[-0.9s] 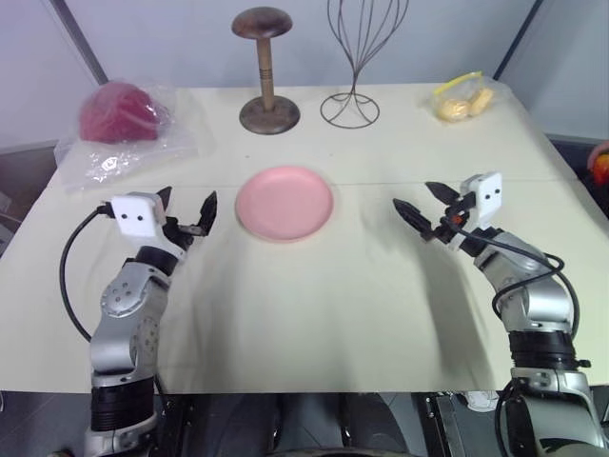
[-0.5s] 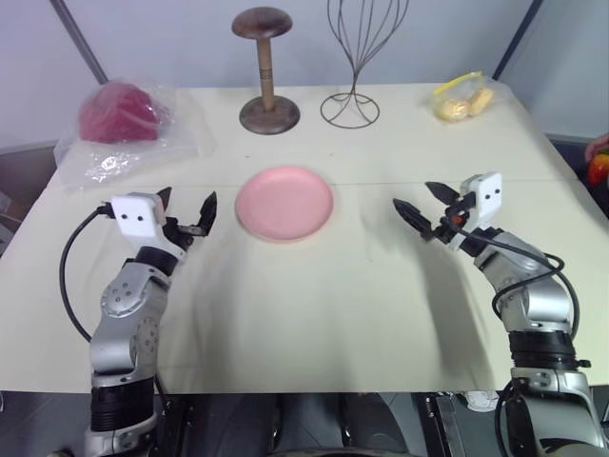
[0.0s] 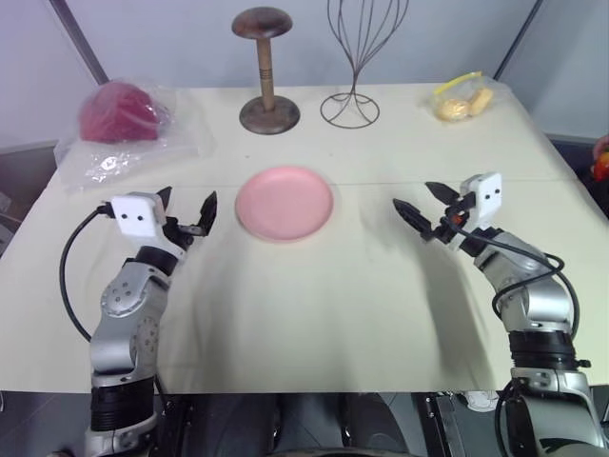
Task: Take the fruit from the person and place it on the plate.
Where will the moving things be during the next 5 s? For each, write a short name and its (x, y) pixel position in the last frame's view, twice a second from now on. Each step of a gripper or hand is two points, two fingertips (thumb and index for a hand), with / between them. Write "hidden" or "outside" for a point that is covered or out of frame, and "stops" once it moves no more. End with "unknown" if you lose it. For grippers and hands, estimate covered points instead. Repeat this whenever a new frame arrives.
orange-red toy fruit with green leaves: (602, 167) (566, 108) (452, 82) (446, 94) (443, 95) (449, 98) (455, 101) (458, 102) (379, 142) (311, 180) (302, 187)
left gripper: (171, 187)/(215, 190) (171, 186)/(215, 190) (170, 186)/(214, 190) (182, 177)/(225, 189) (248, 182)/(272, 222) (249, 183)/(274, 221) (249, 185)/(276, 219) (248, 185)/(276, 218) (228, 193)/(260, 223) (211, 199)/(246, 225) (208, 198)/(244, 224)
right gripper: (393, 199)/(425, 183) (393, 198)/(425, 181) (393, 197)/(425, 181) (393, 197)/(425, 181) (405, 203)/(440, 186) (413, 167)/(451, 151) (420, 131)/(463, 117) (427, 115)/(464, 103) (358, 154)/(388, 142) (296, 191)/(323, 177) (285, 199)/(318, 180)
person's hand: (607, 157)/(595, 159) (584, 101)/(555, 96) (473, 65)/(444, 63) (467, 77)/(438, 82) (463, 78)/(435, 81) (470, 82)/(441, 86) (476, 85)/(447, 92) (484, 80)/(455, 82) (556, 130)/(538, 124) outside outside

